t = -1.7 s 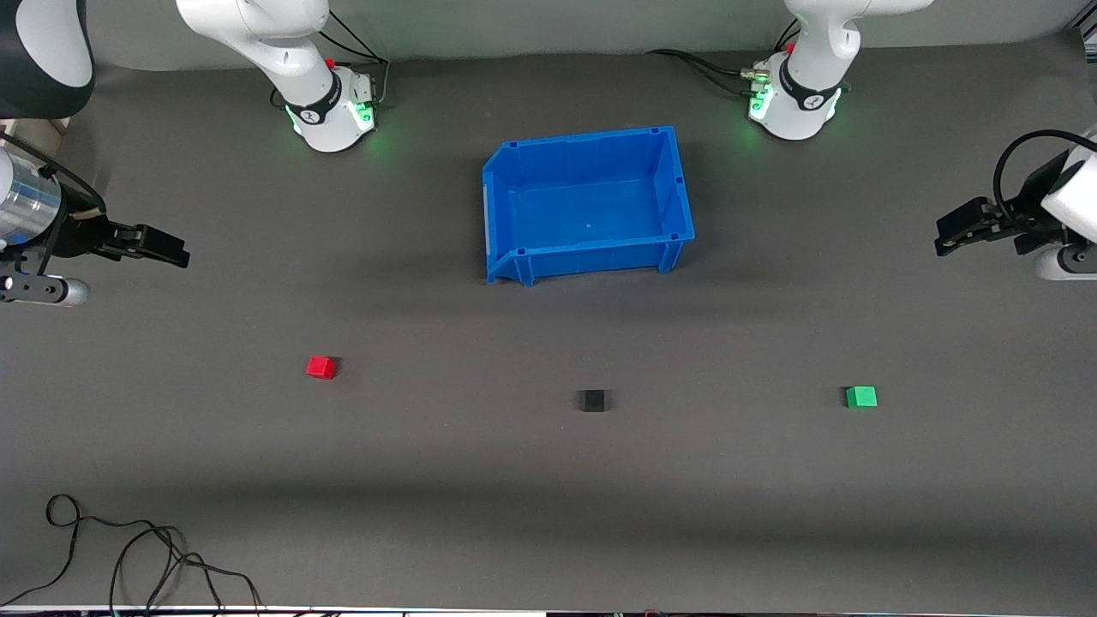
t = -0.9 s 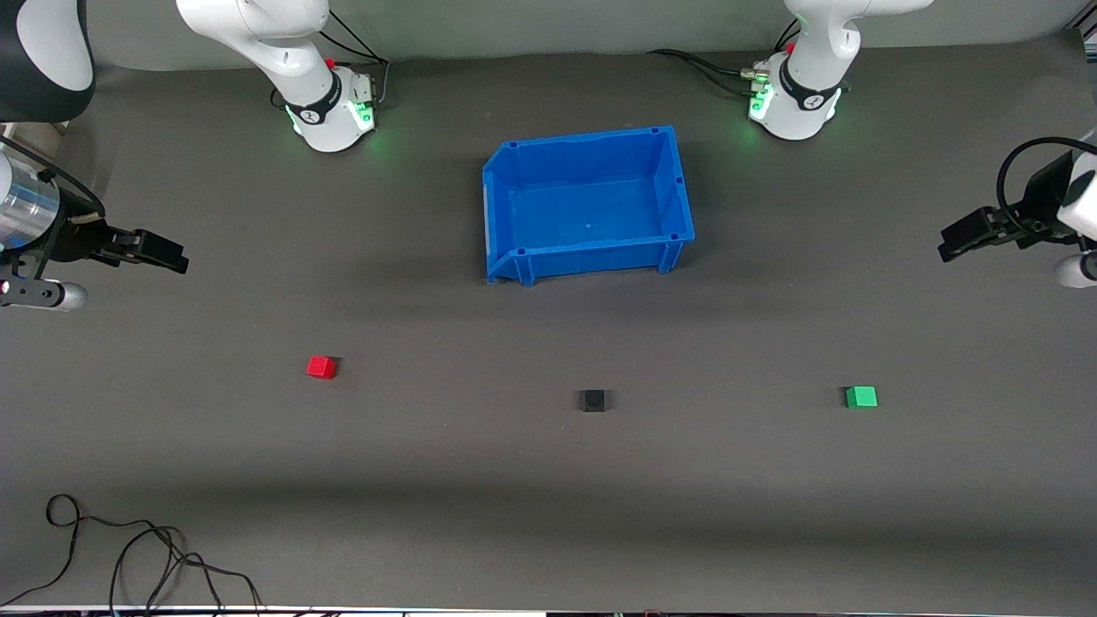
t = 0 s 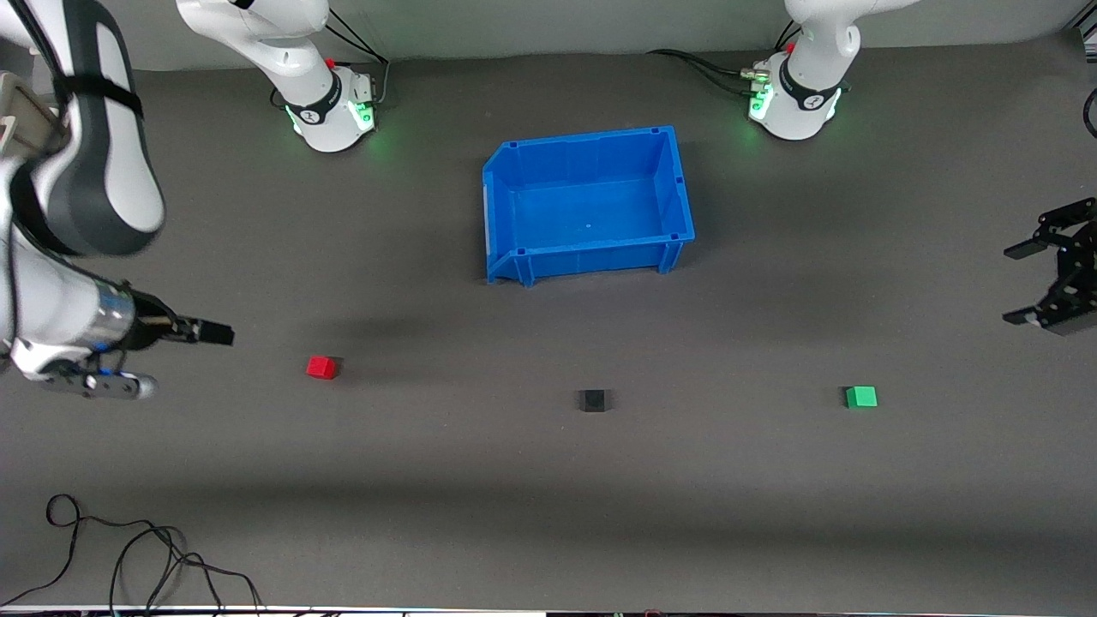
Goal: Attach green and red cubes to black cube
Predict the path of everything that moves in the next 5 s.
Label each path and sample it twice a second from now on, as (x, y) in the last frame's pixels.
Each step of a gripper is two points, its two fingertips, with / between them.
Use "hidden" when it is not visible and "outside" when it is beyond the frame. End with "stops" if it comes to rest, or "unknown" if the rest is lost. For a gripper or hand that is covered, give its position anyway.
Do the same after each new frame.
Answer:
red cube: (321, 367) (321, 367) (321, 367) (321, 367) (321, 367) (321, 367) (321, 367) (321, 369) (312, 382) (353, 390) (412, 397)
green cube: (860, 398) (860, 398) (860, 398) (860, 398) (860, 398) (860, 398) (860, 396) (855, 396) (782, 396) (713, 394) (654, 390)
robot's left gripper: (1008, 318)/(1008, 258) (1029, 362)/(1006, 299) (984, 371)/(972, 313) (927, 381)/(917, 330) (883, 407)/(872, 361) (879, 413)/(867, 368) (867, 409)/(859, 376) (863, 409)/(858, 389) (798, 411)/(795, 389) (683, 398)/(684, 377) (639, 398)/(642, 379)
robot's right gripper: (177, 333)/(231, 339) (233, 377)/(279, 385) (273, 388)/(316, 394) (295, 388)/(335, 395) (299, 379)/(338, 386) (300, 373)/(337, 379) (313, 375)/(335, 378) (314, 376)/(332, 379) (301, 391)/(318, 396) (329, 390)/(340, 406) (403, 394)/(403, 415)

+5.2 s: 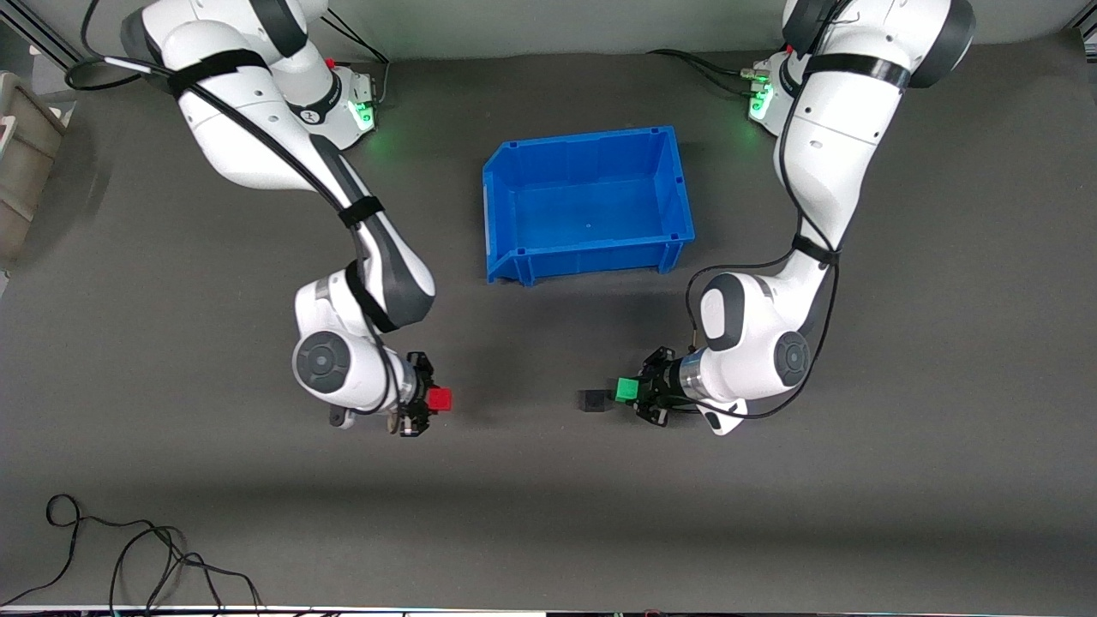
red cube: (439, 399) (464, 399) (477, 400) (485, 399) (505, 394) (522, 388) (530, 382) stops
black cube: (593, 401) (593, 401) (593, 402) (591, 405) (586, 407) (575, 403) (562, 394) (555, 387) stops
green cube: (627, 389) (623, 402) (616, 407) (610, 407) (604, 407) (595, 403) (583, 394) (576, 389) stops
robot's left gripper: (628, 403)/(630, 383) (625, 415)/(626, 396) (619, 421)/(619, 402) (616, 417)/(616, 398) (610, 418)/(610, 398) (599, 416)/(599, 396) (587, 407)/(587, 387) (578, 401)/(579, 380) stops
robot's right gripper: (433, 391)/(432, 412) (467, 388)/(463, 409) (474, 391)/(470, 412) (474, 391)/(470, 412) (496, 392)/(491, 412) (521, 378)/(517, 397) stops

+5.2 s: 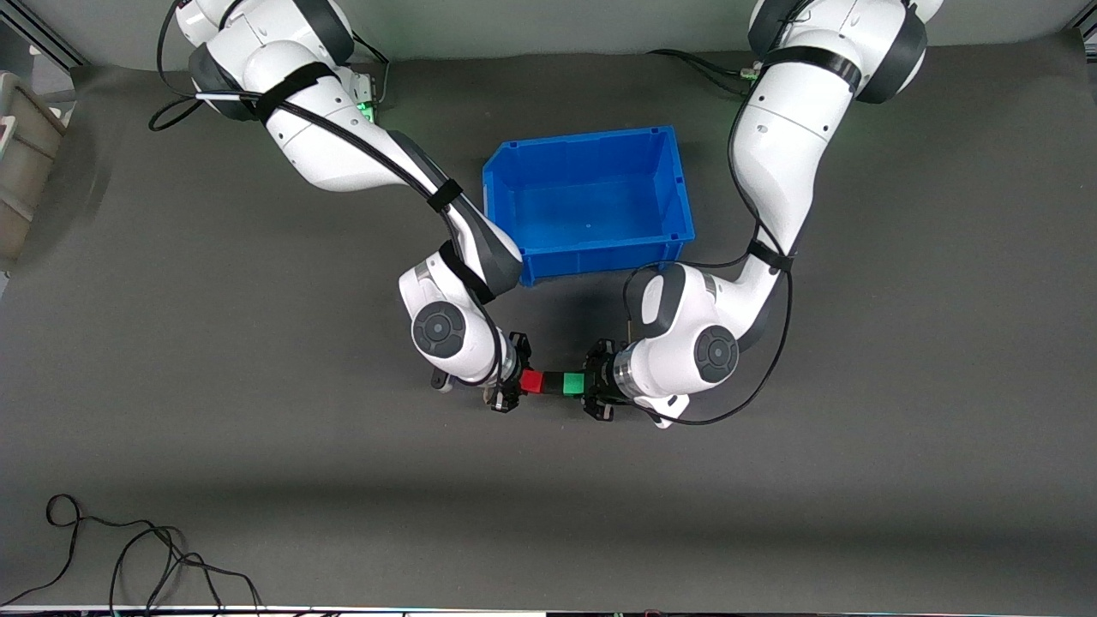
red cube: (531, 381) (531, 381) (531, 382) (531, 381) (532, 380) (546, 389) (577, 401) stops
black cube: (552, 382) (552, 382) (552, 382) (552, 382) (552, 381) (566, 389) (597, 401) stops
green cube: (573, 382) (573, 382) (573, 382) (572, 382) (572, 382) (586, 390) (616, 401) stops
robot's left gripper: (575, 396)/(576, 376) (576, 396)/(576, 375) (575, 395)/(576, 375) (575, 395)/(576, 375) (573, 393)/(574, 373) (588, 402)/(589, 382) (619, 415)/(619, 395) (625, 427)/(624, 385) (730, 424)/(740, 373) (876, 365)/(909, 324) (948, 274)/(1005, 251)
robot's right gripper: (528, 373)/(523, 392) (528, 373)/(523, 392) (529, 373)/(524, 393) (529, 374)/(524, 393) (527, 365)/(518, 406) (524, 366)/(516, 415) (448, 328)/(459, 385) (275, 246)/(317, 291) (109, 227)/(170, 247) (115, 281)/(174, 295) (117, 292)/(176, 304)

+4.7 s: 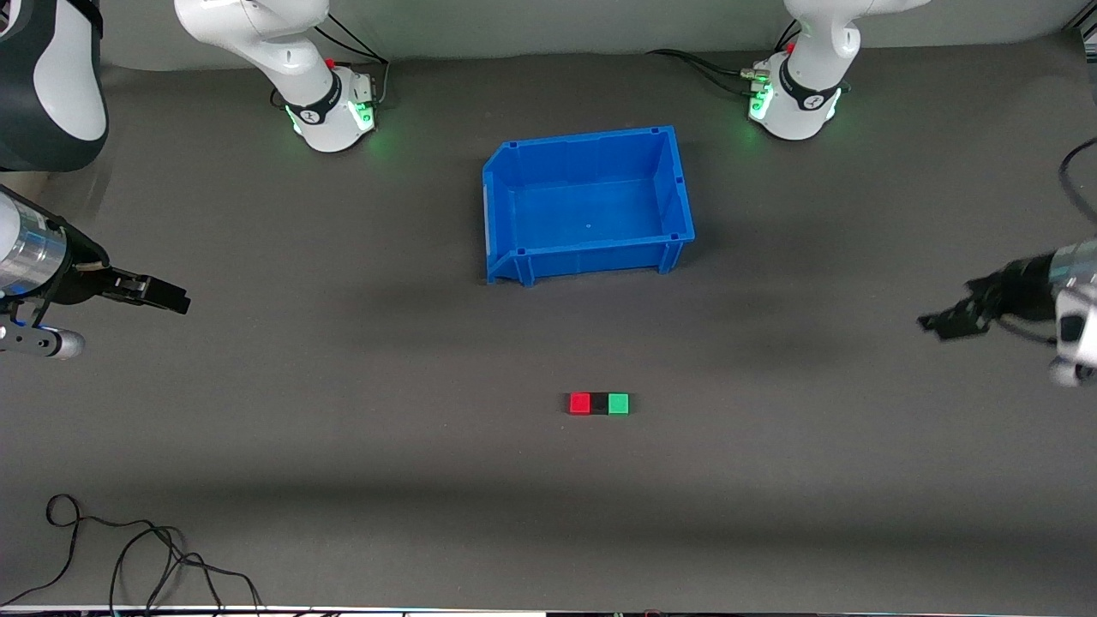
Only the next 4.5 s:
robot's left gripper: (924, 321)/(969, 288) (954, 257)/(1018, 243) (941, 244)/(1017, 241) stops
robot's right gripper: (126, 295)/(185, 307) (112, 292)/(170, 304) (99, 296)/(155, 309) (93, 280)/(148, 293) (123, 278)/(177, 294) (132, 278)/(184, 292) (131, 277)/(182, 291) (129, 274)/(184, 283) stops

